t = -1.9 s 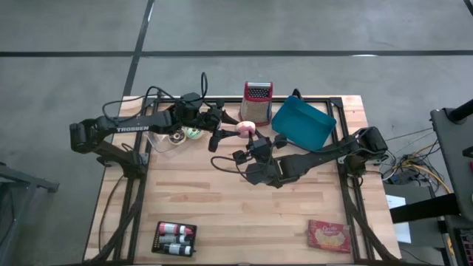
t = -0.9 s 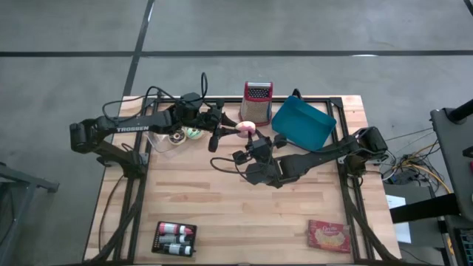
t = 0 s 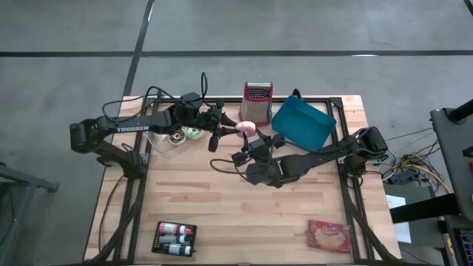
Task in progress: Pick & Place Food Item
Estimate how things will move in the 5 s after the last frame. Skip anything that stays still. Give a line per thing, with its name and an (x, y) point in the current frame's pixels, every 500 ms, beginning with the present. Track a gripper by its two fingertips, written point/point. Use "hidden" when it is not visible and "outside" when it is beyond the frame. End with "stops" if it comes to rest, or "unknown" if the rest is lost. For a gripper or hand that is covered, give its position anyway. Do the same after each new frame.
pink donut: (245, 129) (246, 132) (246, 130) (245, 131) (245, 131) (245, 132) (243, 133) (233, 131) (196, 106) (185, 106) (183, 113)
robot's left gripper: (241, 127)/(240, 131) (240, 128)/(240, 132) (240, 128)/(240, 132) (239, 129)/(239, 133) (239, 129)/(239, 133) (239, 130)/(238, 134) (238, 131)/(238, 135) (231, 131)/(231, 135) (194, 106)/(196, 109) (182, 109)/(185, 112) (180, 110)/(183, 113)
robot's right gripper: (244, 132)/(254, 128) (244, 155)/(253, 148) (260, 174)/(268, 166) (281, 161)/(289, 154) (276, 159)/(283, 154) (239, 167)/(242, 159) (262, 152)/(265, 144) (280, 150)/(283, 142) stops

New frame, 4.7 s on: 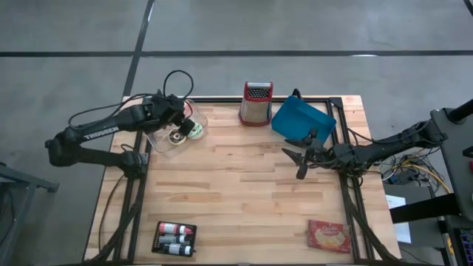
pink donut: (184, 109) (182, 115) (176, 118) hidden hidden (162, 136) (162, 135) (162, 135) (162, 135) (162, 136) hidden
robot's left gripper: (180, 109)/(183, 112) (181, 118)/(184, 120) (179, 121)/(182, 123) (179, 121)/(183, 124) (176, 119)/(186, 126) (175, 118)/(186, 126) (176, 117)/(187, 126) (181, 111)/(191, 120) (188, 107)/(198, 118) (208, 110)/(213, 127) (201, 121)/(204, 140)

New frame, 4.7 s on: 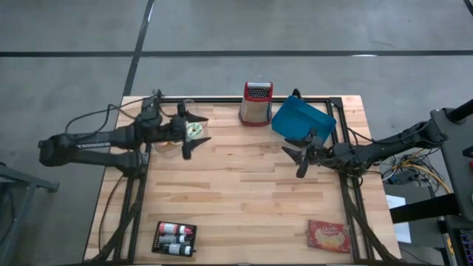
robot's left gripper: (209, 119)/(212, 137) (200, 122)/(202, 141) stops
robot's right gripper: (281, 147)/(284, 140) (277, 152)/(279, 146) (281, 185)/(281, 181) (296, 193)/(301, 190) (300, 216)/(304, 212) (308, 227)/(313, 224) (306, 228)/(311, 225) (308, 227)/(313, 225) (308, 230)/(320, 225) (310, 225)/(326, 219) (307, 228)/(322, 222)

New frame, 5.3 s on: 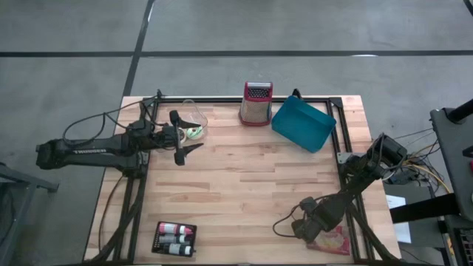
red food box: (329, 238) (328, 242) (328, 244) (325, 241) (321, 234) (310, 218) (294, 196) (291, 174) (297, 153) (309, 132) (315, 121)
robot's right gripper: (306, 229)/(319, 224) (309, 228)/(316, 225) (312, 227)/(314, 226) (313, 226)/(313, 226) (312, 218)/(312, 218) (302, 199)/(302, 199) (293, 183)/(293, 183) (292, 164)/(292, 164) (298, 143)/(298, 143) (312, 117)/(312, 117) (311, 100)/(311, 100)

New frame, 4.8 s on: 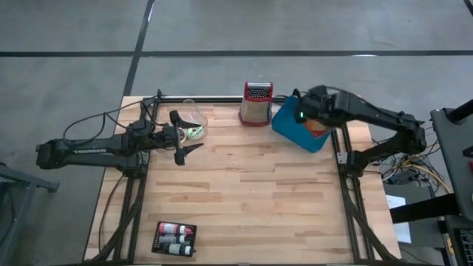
red food box: (316, 123) (314, 120) (309, 123) (303, 126) (300, 127) (301, 129) (303, 132) stops
robot's right gripper: (316, 103)/(316, 103) (307, 101)/(307, 101) (300, 108)/(300, 108) (295, 110)/(295, 110) (291, 109)/(291, 109) (296, 114)/(296, 114) (296, 119)/(296, 119) (295, 122)/(295, 122) (293, 121)/(294, 121) (291, 121)/(295, 120) (289, 120)/(295, 119)

